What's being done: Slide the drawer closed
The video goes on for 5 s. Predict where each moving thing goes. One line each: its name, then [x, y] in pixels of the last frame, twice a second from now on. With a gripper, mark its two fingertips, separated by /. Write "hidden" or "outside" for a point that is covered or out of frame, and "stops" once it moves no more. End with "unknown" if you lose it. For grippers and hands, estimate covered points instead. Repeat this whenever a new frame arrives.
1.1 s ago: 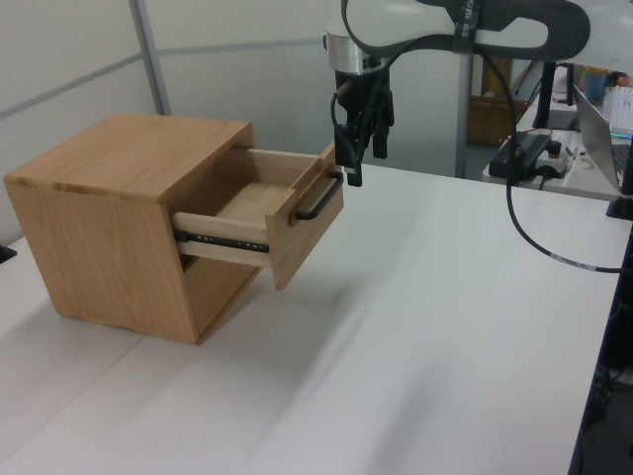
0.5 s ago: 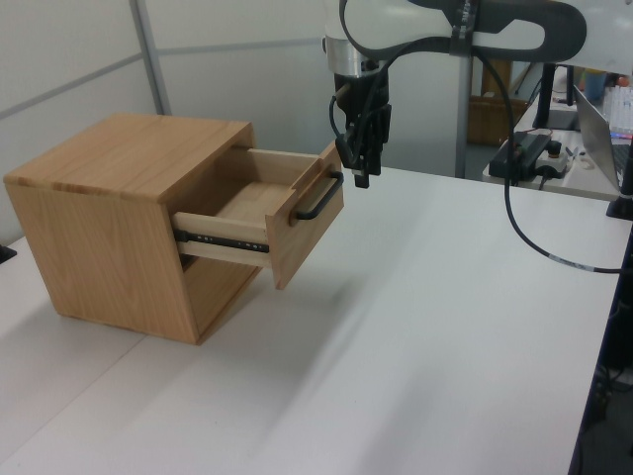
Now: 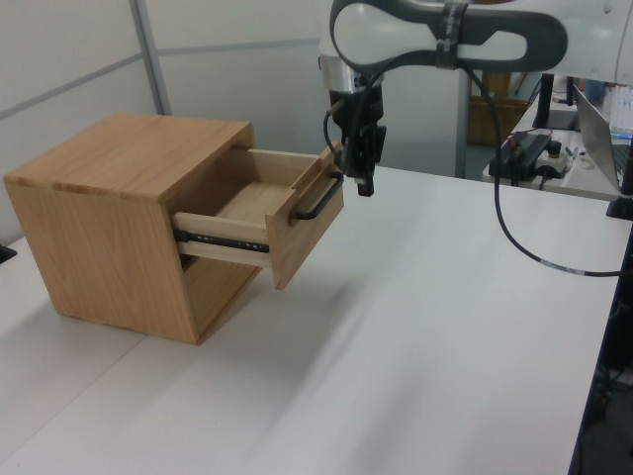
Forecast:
wooden drawer with black handle: [265, 210] [265, 210] [258, 208] [222, 202] [183, 195] [173, 194] stops
gripper: [363, 198]/[363, 198] [340, 221]/[340, 221] [313, 223]/[313, 223] [273, 225]/[273, 225] [218, 220]/[218, 221] [207, 224]/[206, 224] [238, 226]/[238, 226] [305, 207]/[305, 207] [344, 187]/[340, 192] [359, 170]/[341, 189] [362, 162]/[338, 187]

